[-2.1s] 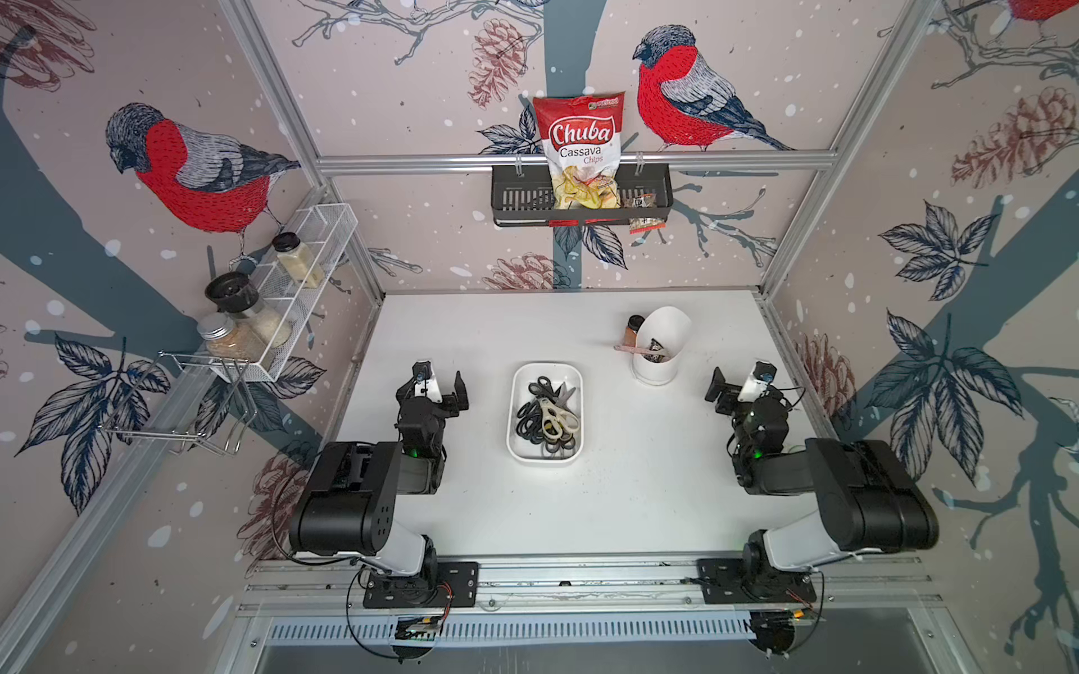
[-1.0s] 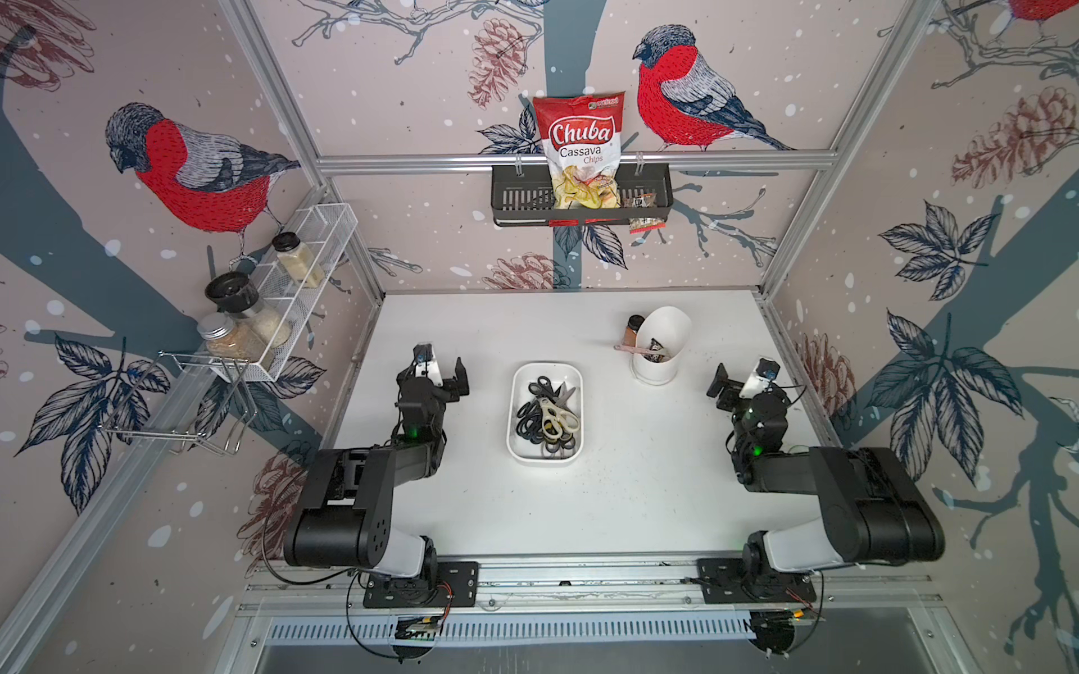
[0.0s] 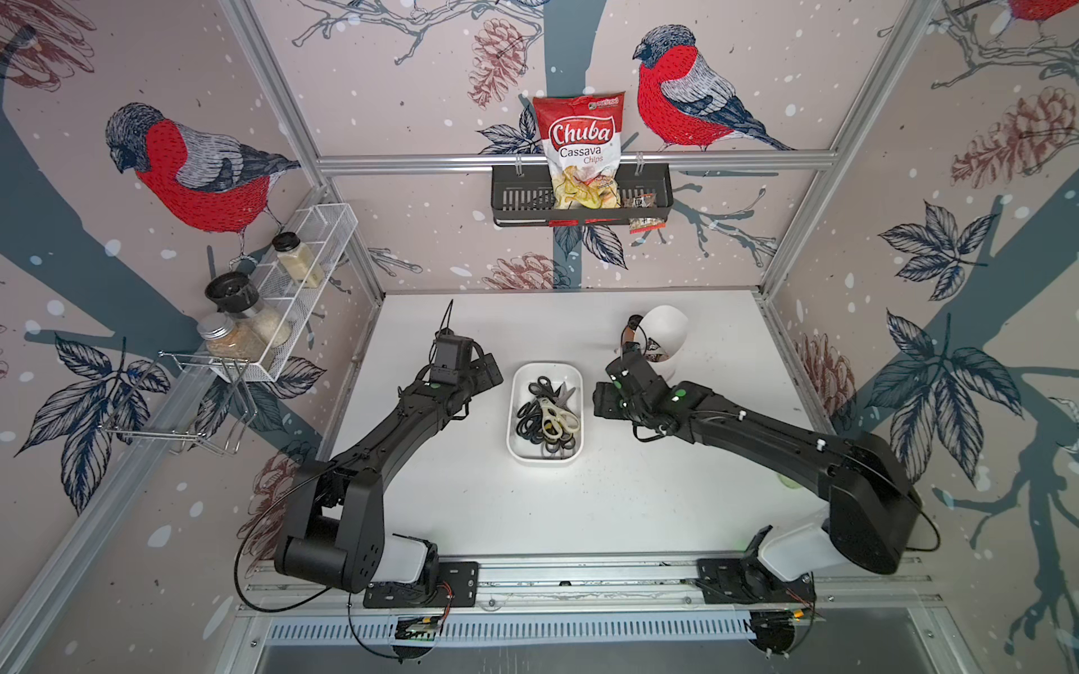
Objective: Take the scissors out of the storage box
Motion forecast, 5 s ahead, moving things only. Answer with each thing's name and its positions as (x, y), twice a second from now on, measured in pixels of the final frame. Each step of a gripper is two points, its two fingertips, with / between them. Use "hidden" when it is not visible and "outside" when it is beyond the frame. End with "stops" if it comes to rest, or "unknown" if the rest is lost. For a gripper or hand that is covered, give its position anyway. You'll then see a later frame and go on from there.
white storage box: (546, 413) (547, 413) (564, 413) (588, 415) stops
cream-handled scissors: (558, 416) (558, 416) (574, 417) (598, 418) (597, 418) (597, 418) (597, 418) (597, 418) (596, 418) (593, 416) (575, 400)
black-handled scissors with silver blades: (541, 406) (541, 406) (557, 407) (582, 408) (582, 408) hidden hidden hidden hidden hidden hidden
yellow and black scissors: (556, 430) (557, 430) (574, 430) (599, 430) stops
small black scissors: (543, 396) (543, 396) (559, 397) (583, 398) (583, 398) hidden hidden hidden hidden hidden hidden
blue-handled scissors: (533, 421) (533, 421) (551, 422) (575, 423) stops
robot's left gripper: (460, 381)/(494, 366) (457, 383)/(492, 370) (460, 397)/(494, 384) (515, 390)/(541, 384) (556, 410)/(577, 409) (570, 428)/(583, 428) (577, 429)/(589, 430) (582, 427)/(590, 428) (580, 431)/(584, 432) (583, 423)/(585, 423) (555, 413)/(557, 413)
robot's right gripper: (595, 396)/(625, 398) (575, 396)/(591, 398) (582, 397)/(585, 397) (618, 401)/(621, 401) (606, 392)/(620, 393) (641, 389)/(655, 392) (659, 392)/(673, 397) (664, 395)/(678, 399) (668, 396)/(683, 401) (662, 387)/(677, 391) (647, 378)/(660, 382)

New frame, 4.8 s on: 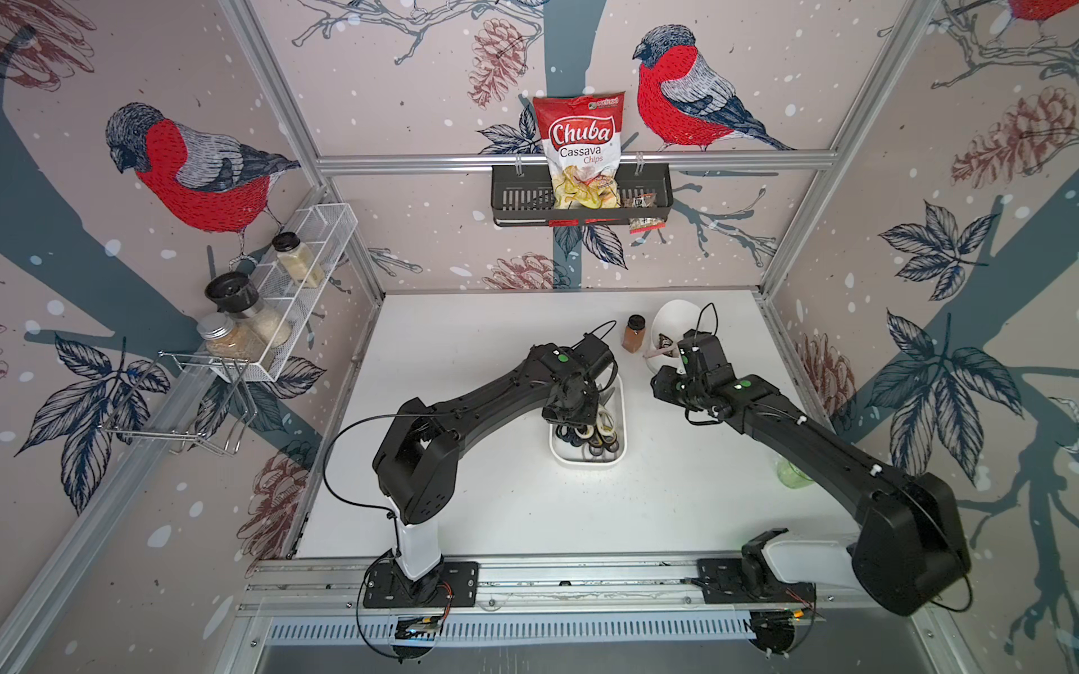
cream-handled scissors: (588, 413) (549, 375) (511, 341) (486, 345) (472, 347) stops
robot's left gripper: (576, 420)/(578, 421) (516, 381)/(518, 381) (499, 347)/(500, 347) (467, 358)/(468, 358) (457, 360)/(459, 360) (454, 356)/(460, 358) (448, 335)/(459, 337) (483, 357)/(494, 358) (493, 385)/(504, 383) stops
robot's right gripper: (652, 382)/(666, 386) (635, 370)/(648, 374) (617, 360)/(630, 363) (610, 358)/(623, 360) (609, 362)/(622, 364) (610, 366)/(624, 367) (597, 370)/(611, 370) (587, 405)/(602, 403) (588, 425)/(597, 426) stops

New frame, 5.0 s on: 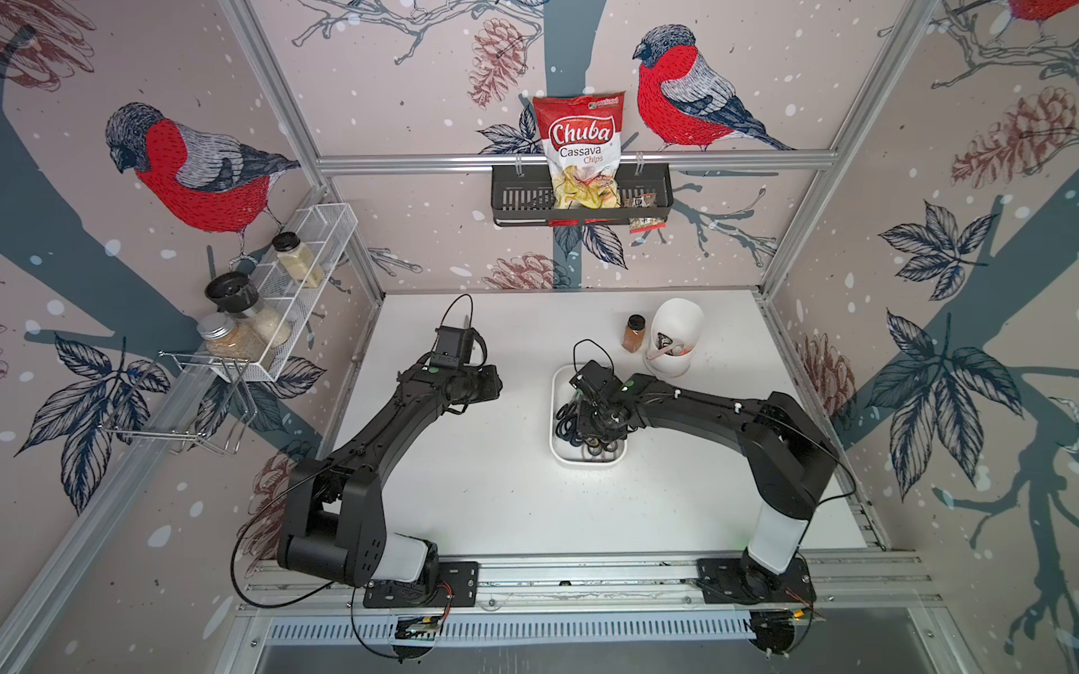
black-handled scissors with silver blades: (582, 408) (582, 405) (579, 401) (577, 398) (577, 398) (577, 398) (577, 396) (537, 356) (520, 340) (515, 341) (511, 344)
robot's left gripper: (490, 387)/(501, 385) (502, 396)/(512, 394) (546, 400)/(557, 400) (561, 406)/(571, 407) (565, 404)/(572, 405) (568, 400)/(570, 400) (571, 404)/(573, 404) (521, 370)/(524, 370) (505, 361)/(508, 360) stops
robot's right gripper: (586, 429)/(594, 430) (596, 425)/(598, 425) (597, 417)/(600, 417) (591, 404)/(593, 404) (590, 404)/(593, 404) (590, 403)/(593, 403) (584, 397)/(599, 398) (606, 383)/(621, 386) stops

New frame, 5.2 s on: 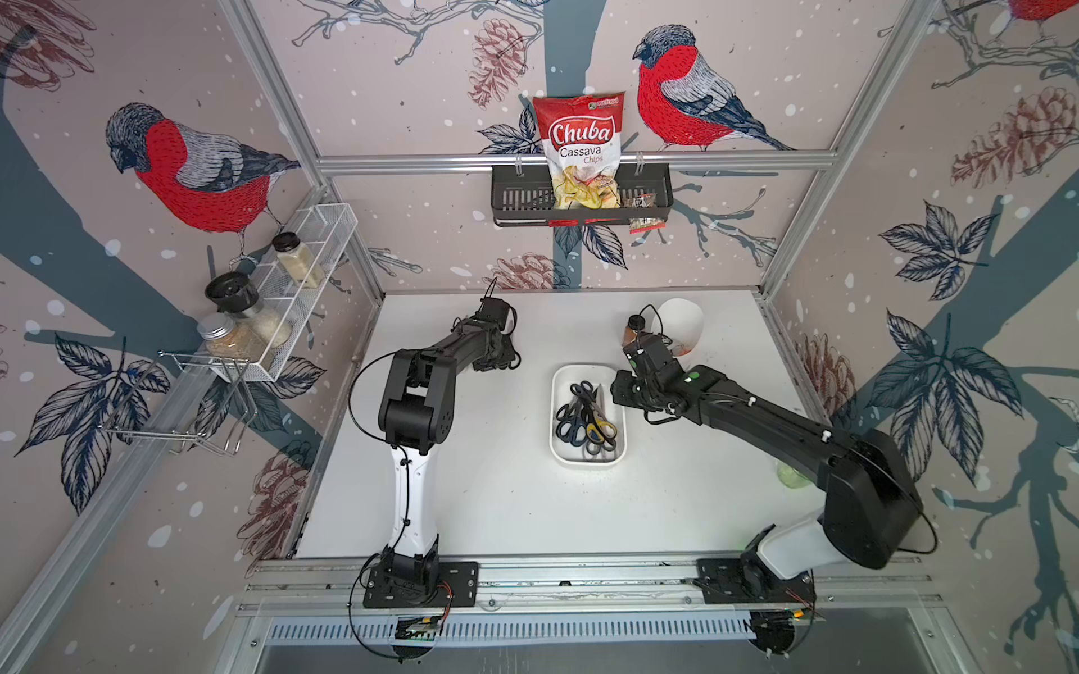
white storage box: (588, 415) (588, 415) (588, 415) (588, 415) (588, 415) (588, 415) (595, 415) (610, 416) (629, 416) stops
yellow and black scissors: (597, 426) (597, 426) (597, 426) (597, 426) (597, 426) (596, 422) (594, 403) (592, 382) (593, 371) hidden hidden
small black scissors: (585, 401) (585, 401) (585, 401) (585, 401) hidden hidden hidden hidden (612, 408) stops
blue-handled scissors: (575, 423) (575, 423) (575, 423) (575, 423) (575, 423) (575, 423) (580, 423) (594, 423) (614, 425) stops
robot's left gripper: (494, 362)/(500, 360) (488, 346)/(497, 343) (495, 369)/(504, 366) (500, 371)/(509, 368) (512, 377)/(521, 374) (524, 388)/(533, 385) (544, 401)/(552, 398) (567, 413)/(575, 411) (560, 401)/(568, 398) (490, 396)/(499, 391) (483, 408)/(491, 404)
robot's right gripper: (611, 388)/(626, 391) (590, 413)/(605, 413) (586, 428)/(601, 426) (589, 431)/(602, 429) (591, 436)/(605, 433) (592, 435)/(598, 433) (590, 416)/(596, 415) (589, 398)/(596, 398) (587, 380)/(593, 380) (551, 367)/(557, 367) (535, 360)/(540, 360)

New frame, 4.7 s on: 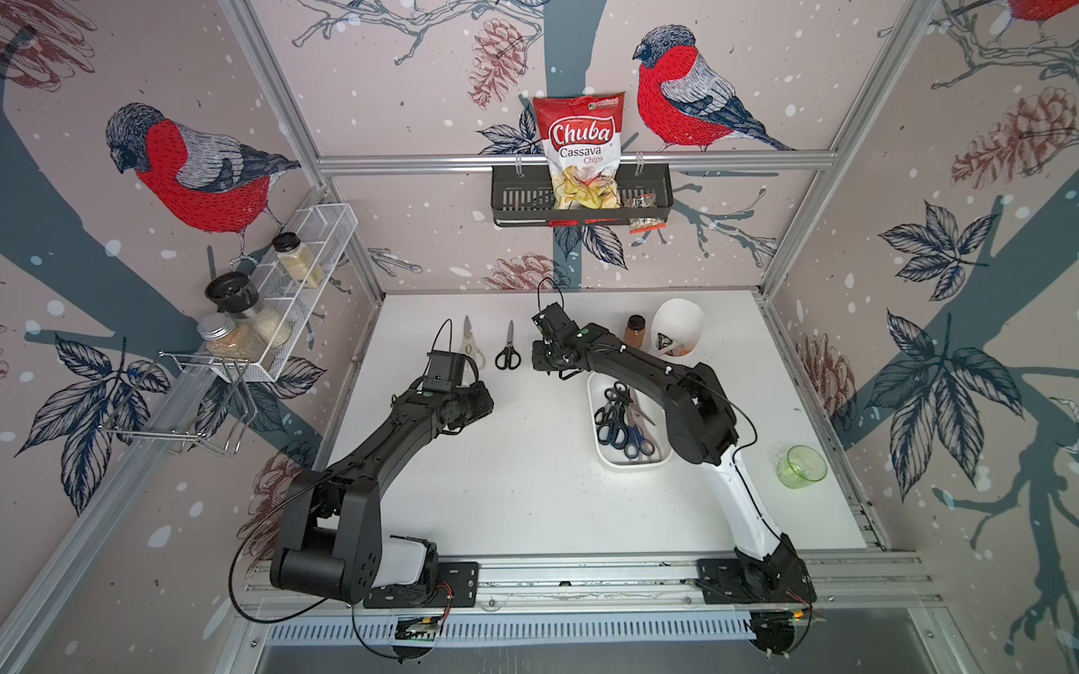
robot's left gripper: (484, 406)/(492, 402) (482, 409)/(490, 405) (482, 407)/(491, 403) (484, 401)/(492, 397) (501, 394)/(509, 390) (519, 396)/(528, 393) (516, 398)/(525, 394) (515, 396)/(524, 392) (515, 396)/(523, 393) (513, 394)/(522, 391) (504, 380)/(512, 376)
robot's right gripper: (538, 359)/(544, 359) (538, 363)/(544, 363) (535, 359)/(544, 360) (534, 347)/(546, 349) (568, 351)/(582, 353) (605, 397)/(620, 400) (610, 405)/(622, 409) (607, 408)/(617, 412) (606, 409)/(613, 412) (605, 406)/(608, 407) (613, 403)/(616, 404)

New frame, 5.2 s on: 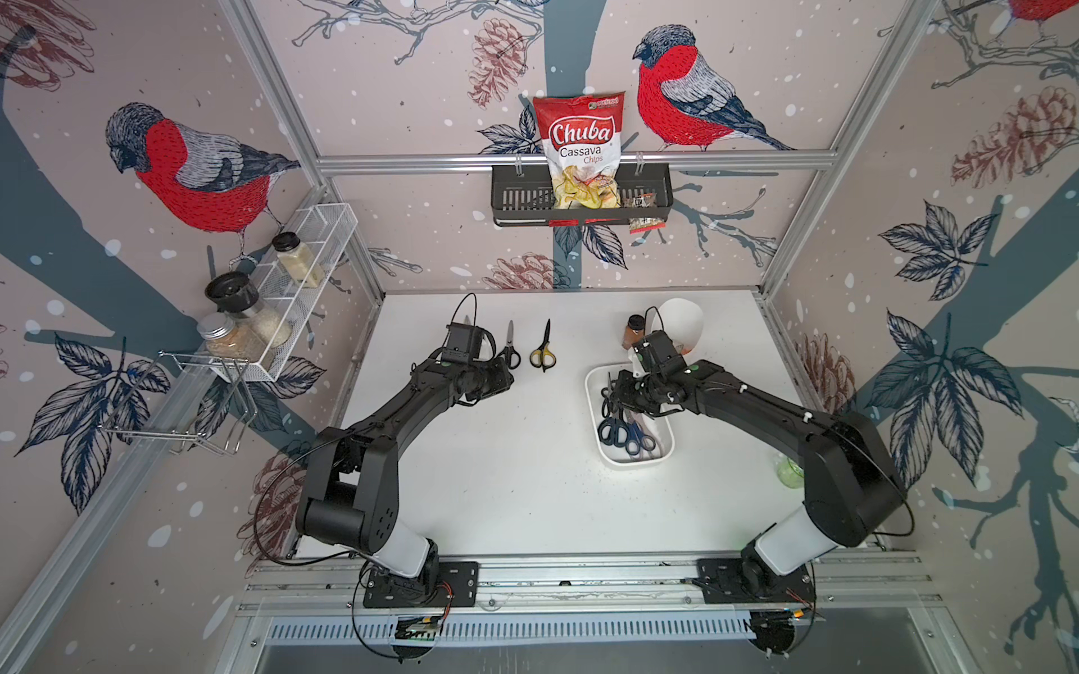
small black scissors: (609, 394) (590, 361) (573, 347) stops
robot's left gripper: (504, 382)/(512, 379) (500, 392)/(508, 389) (495, 404)/(504, 400) (493, 403)/(501, 400) (493, 403)/(501, 399) (493, 396)/(502, 392) (509, 396)/(518, 393) (522, 412)/(531, 410) (542, 426)/(551, 424) (538, 425)/(547, 423) (532, 426)/(541, 423)
robot's right gripper: (611, 398)/(613, 399) (587, 357)/(590, 358) (568, 343)/(571, 344) (570, 353)/(572, 353) (571, 351)/(577, 353) (570, 335)/(582, 339) (577, 348)/(590, 350) (611, 406)/(625, 409) (635, 428)/(649, 430) (640, 434)/(652, 434) (646, 435)/(656, 434)

